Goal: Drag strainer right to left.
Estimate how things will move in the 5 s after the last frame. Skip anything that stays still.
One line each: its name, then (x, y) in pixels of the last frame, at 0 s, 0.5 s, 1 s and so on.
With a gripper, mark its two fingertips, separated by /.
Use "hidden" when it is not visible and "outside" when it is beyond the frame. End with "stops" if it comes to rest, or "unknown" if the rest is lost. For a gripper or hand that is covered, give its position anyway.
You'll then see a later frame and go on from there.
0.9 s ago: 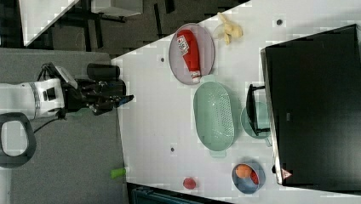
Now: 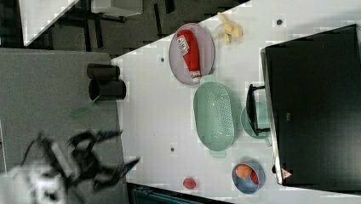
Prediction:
green oval strainer: (216, 116) (216, 116) (216, 116) (216, 116) (215, 116) (204, 118) (192, 121) (183, 123) (174, 124) (166, 125) (159, 125)
robot gripper: (123, 132)/(140, 159) (159, 123)/(171, 149) (194, 115)/(202, 139) (213, 110)/(217, 132) (210, 107)/(213, 129) (199, 110)/(202, 131) (187, 113)/(191, 133) (180, 115)/(183, 134) (173, 117)/(174, 136) (165, 118)/(167, 136) (158, 119)/(160, 137)

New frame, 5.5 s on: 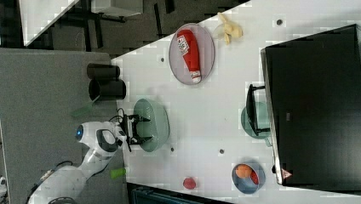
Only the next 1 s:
robot gripper: (151, 120)/(152, 137) (127, 114)/(132, 133) (112, 110)/(120, 130)

